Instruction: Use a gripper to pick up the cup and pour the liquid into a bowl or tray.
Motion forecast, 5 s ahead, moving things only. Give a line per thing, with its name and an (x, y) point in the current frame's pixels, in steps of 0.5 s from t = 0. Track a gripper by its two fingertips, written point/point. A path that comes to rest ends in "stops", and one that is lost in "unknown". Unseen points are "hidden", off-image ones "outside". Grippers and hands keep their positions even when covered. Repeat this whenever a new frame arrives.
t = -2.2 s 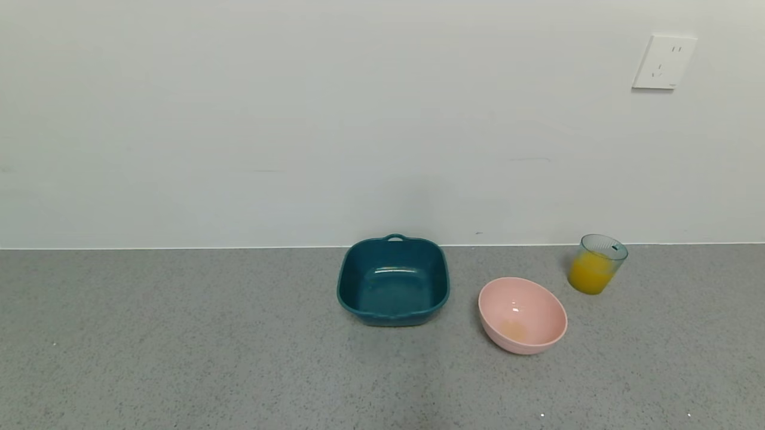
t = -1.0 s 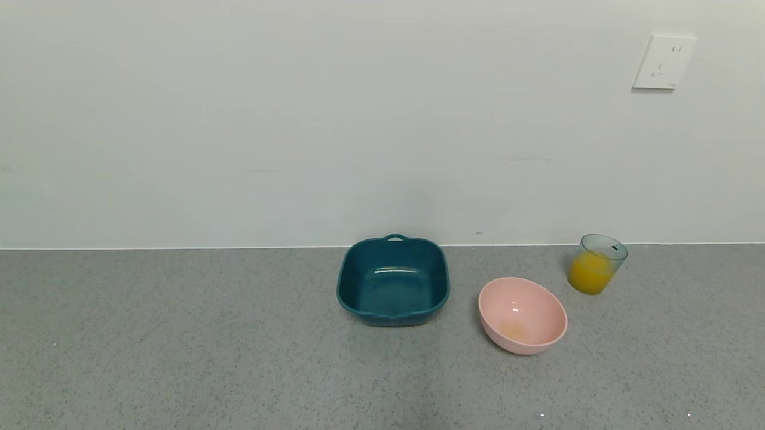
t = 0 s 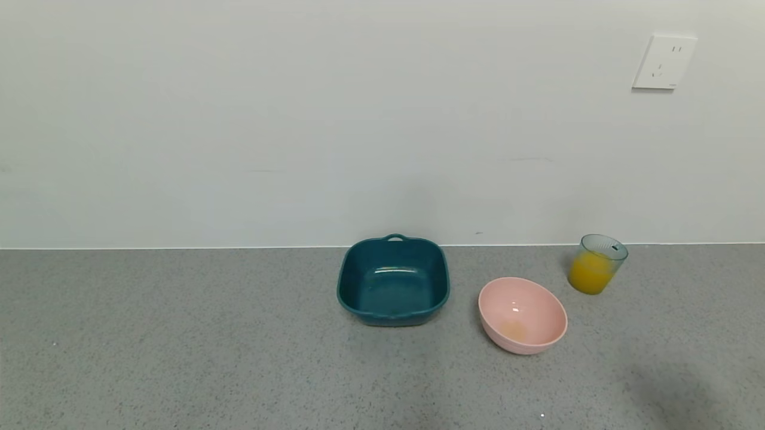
robot's right gripper: outside (695, 268)/outside (628, 278)/(691, 287) (594, 285)/(650, 293) (579, 283)/(630, 291) (572, 280)/(619, 288) (569, 276)/(615, 285) (569, 273)/(615, 280) (570, 270)/(616, 278) stops

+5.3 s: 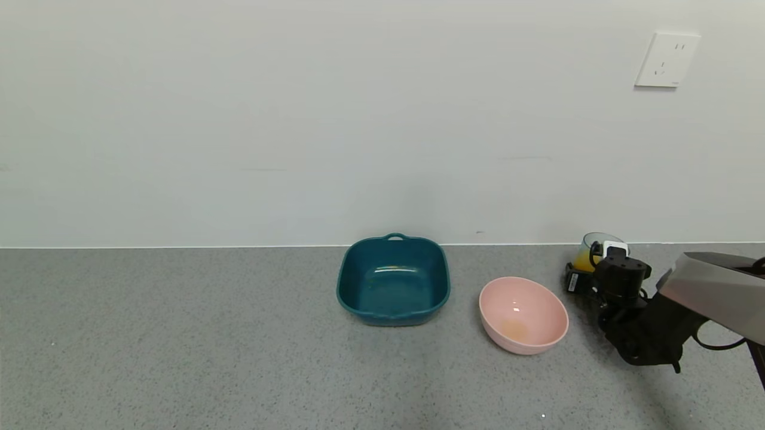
translucent blue cup: (598, 263) (598, 263) (600, 261) (604, 255) (619, 249) (630, 244) (627, 245) (608, 253) (595, 259) (586, 263) (579, 267)
robot's right gripper: (573, 266)/(608, 273) (573, 266)/(607, 273) (574, 264)/(608, 271) (576, 260)/(612, 266) (590, 261)/(630, 264) (600, 259)/(644, 257) (594, 263)/(638, 256) (577, 275)/(619, 262) (568, 282)/(609, 265) (563, 286)/(602, 266) (558, 291)/(595, 269)

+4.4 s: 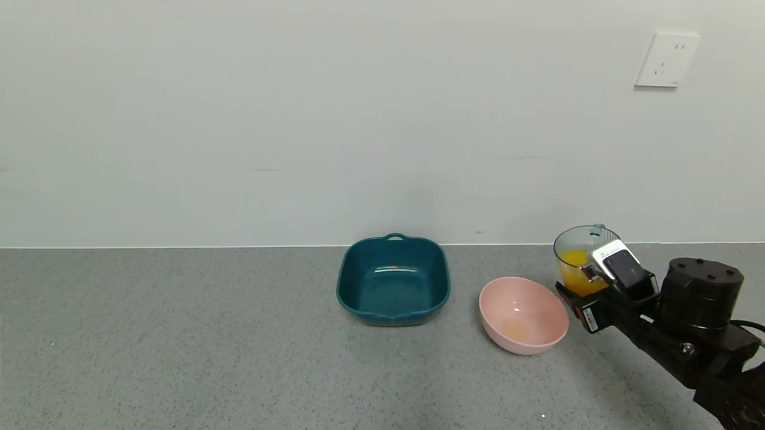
translucent blue cup: (588, 263) (580, 266) (576, 270) (574, 274) (574, 277) (575, 278) stops
robot's right gripper: (564, 285)/(603, 266) (558, 291)/(596, 268) (557, 294)/(593, 268) (557, 298)/(591, 270) (562, 302)/(594, 273) (569, 303)/(598, 272) (580, 303)/(605, 270) (585, 303)/(607, 268) (591, 300)/(610, 265) (592, 295)/(609, 259) (594, 292)/(608, 256)

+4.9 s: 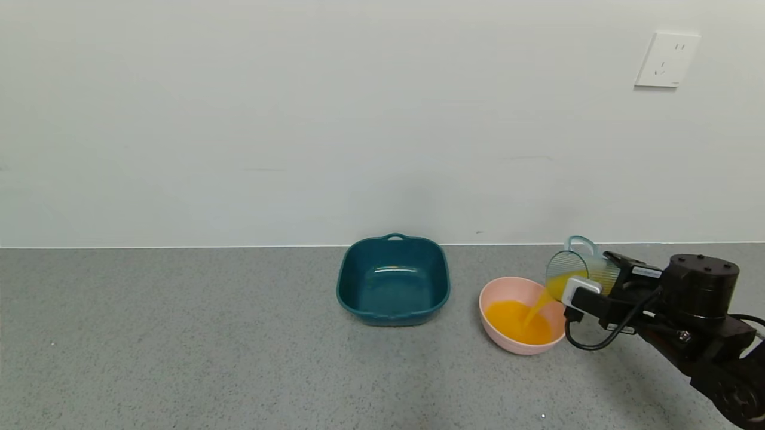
translucent blue cup: (581, 275) (578, 274) (574, 274) (570, 275) (567, 277) (565, 278) (563, 279) (562, 279) (565, 279) (576, 268) (594, 256)
robot's right gripper: (594, 293)/(608, 257) (594, 291)/(608, 254) (591, 286)/(601, 249) (586, 286)/(592, 249) (587, 285)/(588, 248) (589, 284)/(586, 248) (589, 284)/(584, 248) (587, 286)/(582, 249) (587, 287)/(586, 249) (583, 289)/(604, 253) (582, 280)/(622, 256)

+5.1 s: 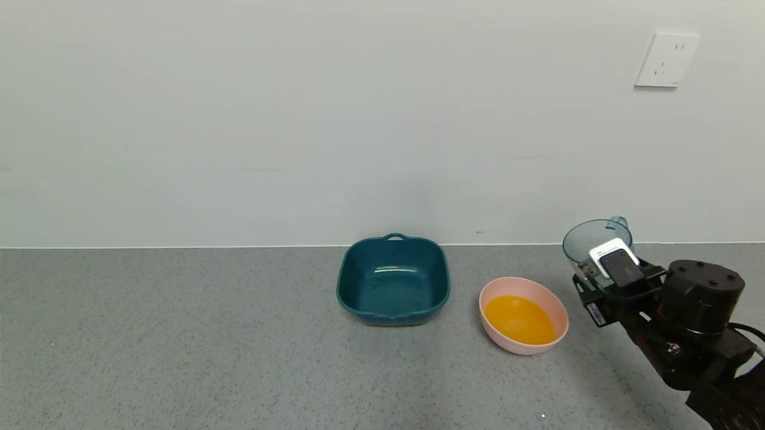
translucent blue cup: (599, 253) (611, 248) (624, 244) (616, 246) (607, 249) (599, 253) (595, 258) stops
robot's right gripper: (581, 278)/(624, 259) (577, 268)/(624, 264) (588, 259)/(632, 262) (587, 253)/(626, 257) (579, 259)/(615, 264) (574, 259)/(609, 264) (571, 263)/(605, 268) (571, 265)/(605, 270) (571, 267)/(605, 272) (569, 267)/(609, 272) (570, 271)/(613, 277)

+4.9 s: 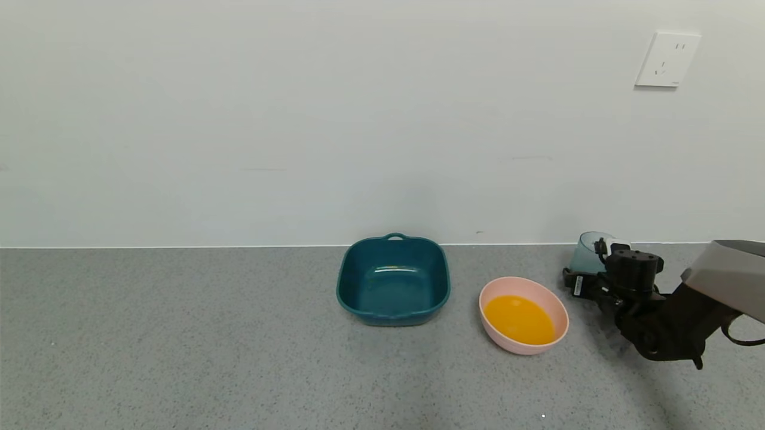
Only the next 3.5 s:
robot's right gripper: (569, 271)/(612, 276) (577, 274)/(624, 279) (605, 265)/(661, 269) (680, 277)/(754, 278) outside outside outside (721, 383)/outside

